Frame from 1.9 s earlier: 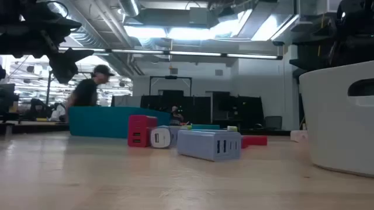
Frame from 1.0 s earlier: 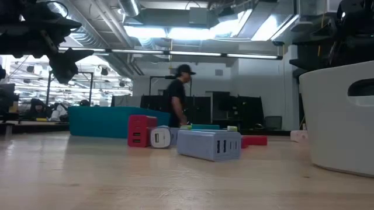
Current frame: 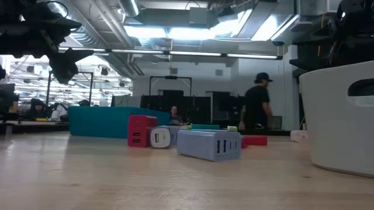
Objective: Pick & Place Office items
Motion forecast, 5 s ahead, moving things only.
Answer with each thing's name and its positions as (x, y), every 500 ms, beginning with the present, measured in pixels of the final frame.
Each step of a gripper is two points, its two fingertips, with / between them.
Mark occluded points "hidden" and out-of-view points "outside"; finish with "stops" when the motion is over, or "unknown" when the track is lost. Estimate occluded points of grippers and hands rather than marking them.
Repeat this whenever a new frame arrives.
robot's left gripper: (93, 53)/(82, 29) (93, 53)/(82, 29) (99, 55)/(92, 32) (103, 58)/(103, 39) (104, 47)/(101, 25) (104, 7)/outside (149, 38)/(155, 33) (176, 67)/(179, 68) (182, 83)/(181, 83) (173, 82)/(165, 81) (174, 83)/(168, 83)
robot's right gripper: (294, 40)/(291, 60) (292, 41)/(292, 60) (293, 44)/(294, 63) (294, 44)/(294, 65) (294, 45)/(295, 65) outside/(305, 18) outside/(301, 1) outside outside outside outside

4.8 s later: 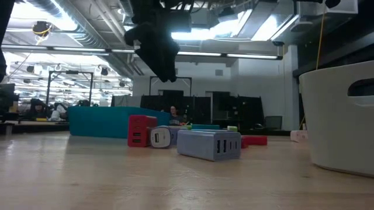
red power bank: (254, 141) (254, 141) (254, 141) (254, 141) (254, 141) (254, 141) (253, 141) (253, 140) (239, 127) (228, 79) (283, 38)
robot's left gripper: (173, 82)/(165, 82) (177, 83)/(176, 83) (162, 64)/(172, 62) (147, 34)/(155, 28) (144, 35)/(151, 30) (142, 47)/(149, 43) (144, 46)/(151, 41) (144, 46)/(151, 41) (144, 46)/(151, 40) (146, 44)/(153, 39) (149, 43)/(154, 36)
robot's right gripper: outside (262, 14)/(270, 24) (231, 52)/(234, 66) (245, 120)/(249, 127) (241, 120)/(245, 127) (250, 135)/(252, 140) (252, 143)/(254, 146) (251, 148)/(254, 148) (243, 144)/(249, 146) (205, 73)/(209, 82) outside/(292, 10)

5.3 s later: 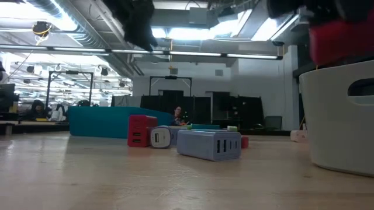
teal power bank: (205, 128) (205, 128) (205, 128) (205, 128) (205, 128) (204, 128) (204, 128) (203, 128) (197, 131) (196, 134) hidden
red power bank with grey panel: (235, 142) (235, 142) (235, 142) (235, 142) (235, 142) (236, 142) (238, 142) (240, 142) stops
robot's left gripper: (153, 52)/(157, 47) (179, 80)/(184, 76) (200, 88)/(207, 80) (205, 112)/(215, 107) (207, 120)/(217, 120) (201, 137)/(210, 138) (213, 129)/(218, 128) (214, 127)/(214, 127) (209, 130)/(214, 128) (197, 133)/(199, 133) (185, 151)/(185, 156)
robot's right gripper: (366, 14)/(358, 41) outside outside outside outside outside outside outside outside outside outside

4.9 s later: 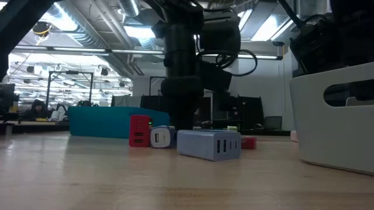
teal power bank: hidden hidden (203, 127) (228, 75) hidden hidden hidden hidden hidden hidden hidden
white plastic basket: (335, 119) (335, 119) (320, 119) (317, 118) stops
robot's left gripper: (184, 150)/(184, 155) (190, 150)/(191, 151) (197, 134)/(199, 129) (215, 87)/(216, 77) (277, 33)/(275, 13) (297, 97)/(298, 78) (316, 50)/(314, 3) (272, 88)/(270, 71) (243, 124)/(237, 122) (241, 149)/(235, 153) (241, 149)/(238, 153)
robot's right gripper: outside (347, 100)/(360, 126) (252, 68)/(270, 95) (256, 15)/(270, 40) (272, 6)/(283, 27) stops

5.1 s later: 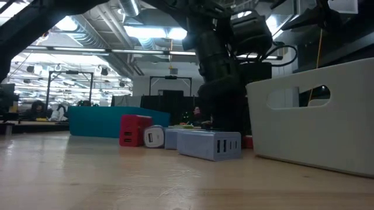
red power bank with grey panel: (247, 143) (251, 128) (293, 55) (309, 70) hidden hidden hidden hidden hidden hidden hidden
robot's left gripper: (240, 150)/(238, 152) (247, 132)/(249, 126) (279, 64)/(276, 46) (318, 79)/(316, 56) (324, 88)/(323, 45) (247, 111)/(252, 100) (212, 121)/(210, 120) (209, 104)/(208, 96) (212, 82)/(216, 69) (200, 113)/(211, 110) (206, 122)/(221, 119)

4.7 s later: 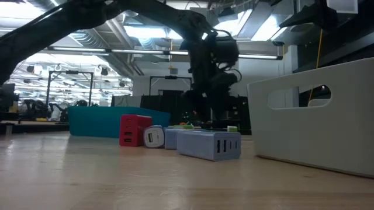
teal power bank: hidden hidden hidden hidden (267, 89) (288, 48) (308, 40) (341, 49) (344, 70) (330, 94) hidden
robot's left gripper: (205, 122)/(218, 119) (207, 122)/(222, 119) (207, 142)/(223, 142) (219, 147)/(226, 145) (285, 90)/(291, 78) (292, 29)/(296, 14) (311, 48)/(316, 32) (365, 59)/(369, 36) (351, 74)/(354, 53) (346, 110)/(352, 89) (332, 92)/(338, 50)
robot's right gripper: (273, 2)/(282, 24) (274, 1)/(283, 24) (274, 1)/(283, 24) outside/(280, 21) outside outside/(308, 5) outside outside outside outside/(310, 9) outside/(309, 15)

